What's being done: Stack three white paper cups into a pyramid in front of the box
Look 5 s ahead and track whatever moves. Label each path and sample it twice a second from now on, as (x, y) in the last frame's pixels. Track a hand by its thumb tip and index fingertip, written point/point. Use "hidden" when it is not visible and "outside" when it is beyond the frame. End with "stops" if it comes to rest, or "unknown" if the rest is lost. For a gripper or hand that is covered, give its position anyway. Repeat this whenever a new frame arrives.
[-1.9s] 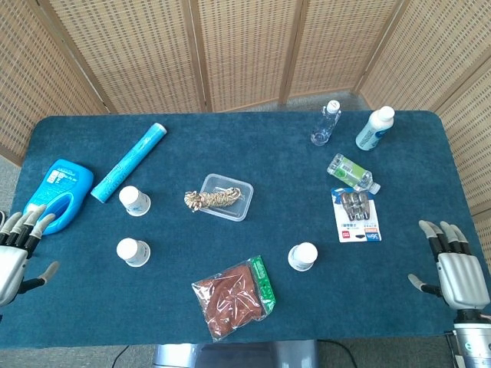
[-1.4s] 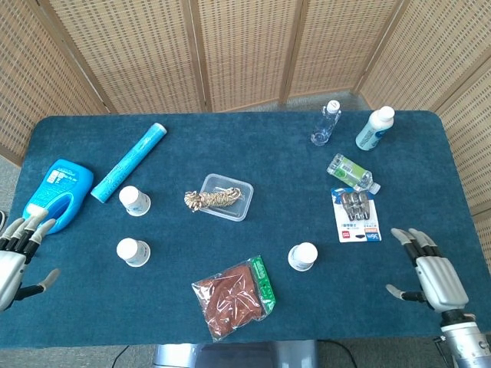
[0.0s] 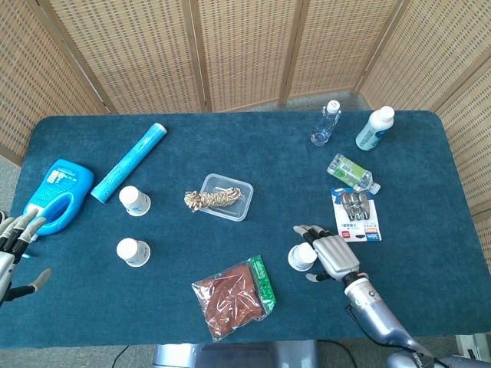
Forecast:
white paper cup: (303, 257) (299, 257) (280, 258) (252, 253) (252, 245) (258, 238) stops
left robot hand: (50, 270)/(44, 219) (49, 270)/(44, 219) (50, 271)/(45, 220) (49, 270)/(42, 219) (46, 269)/(38, 218) (44, 269)/(36, 218) (43, 269)/(35, 218) (45, 270)/(38, 218) (59, 270)/(56, 218) (81, 269)/(85, 219) (107, 271)/(118, 224)
right robot hand: (307, 275)/(295, 228) (301, 268)/(292, 241) (281, 268)/(273, 244) (253, 264)/(243, 240) (251, 257)/(242, 232) (255, 250)/(245, 225) (257, 261)/(236, 217) (277, 247)/(262, 198) (334, 240)/(334, 189) (391, 242)/(407, 193) (407, 246)/(429, 199)

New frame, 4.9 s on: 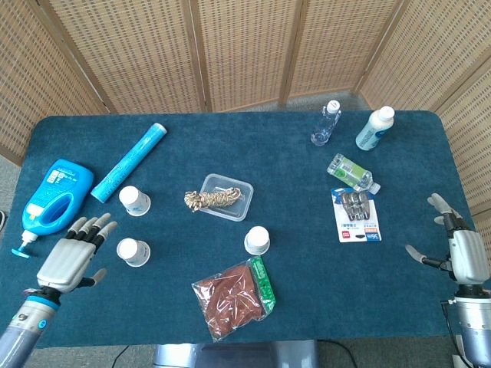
white paper cup: (134, 252) (134, 252) (134, 252) (134, 252) (143, 251) (172, 255) (201, 247) (216, 243) (225, 241) (229, 241) (228, 237)
left robot hand: (105, 271)/(116, 223) (115, 273)/(127, 227) (120, 270)/(131, 228) (126, 264)/(136, 230) (135, 261)/(142, 233) (162, 265)/(172, 236) (191, 258)/(201, 229) (206, 255)/(216, 225) (215, 253)/(225, 223) (219, 252)/(229, 222) (220, 251)/(230, 216)

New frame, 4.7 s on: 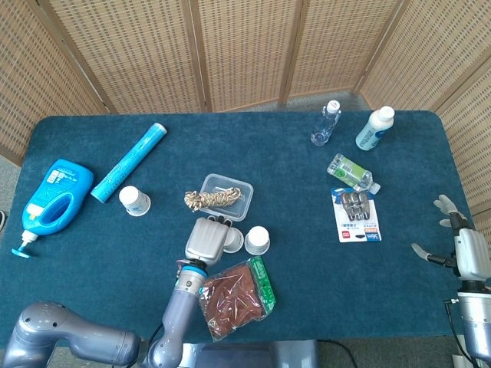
left robot hand: (221, 251)/(231, 221) (218, 252)/(229, 215) (211, 253)/(225, 211) (188, 248)/(202, 202) (143, 231)/(154, 185) (107, 217)/(115, 173) (112, 215)/(120, 172) (125, 215)/(133, 174) (127, 212)/(132, 181) (127, 211)/(130, 184) (126, 209)/(128, 182)
right robot hand: (412, 245)/(434, 202) (411, 246)/(433, 203) (409, 247)/(430, 204) (406, 249)/(426, 206) stops

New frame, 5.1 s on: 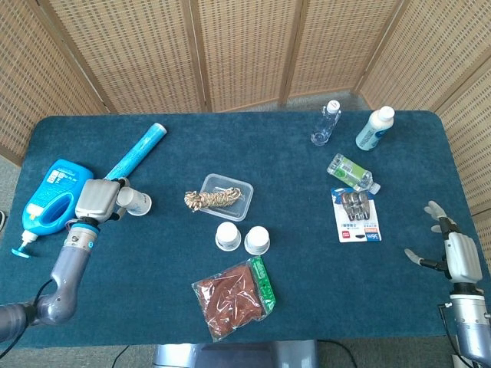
white paper cup: (134, 202) (163, 217) (203, 233) (233, 232) (236, 231) (239, 229) stops
left robot hand: (125, 209)/(127, 181) (150, 226)/(159, 197) (189, 240)/(201, 212) (220, 239)/(231, 209) (224, 238)/(233, 208) (227, 239)/(240, 204) (230, 239)/(248, 195) (198, 223)/(214, 172) (124, 230)/(138, 177) (74, 258)/(78, 207) (48, 278)/(46, 227)
right robot hand: (405, 250)/(425, 209) (406, 250)/(425, 209) (409, 249)/(429, 207) (416, 246)/(439, 204) (417, 245)/(441, 202) (418, 244)/(443, 201) (419, 244)/(443, 201) (415, 246)/(439, 203) (408, 248)/(429, 204) (402, 256)/(420, 207) (399, 261)/(415, 209)

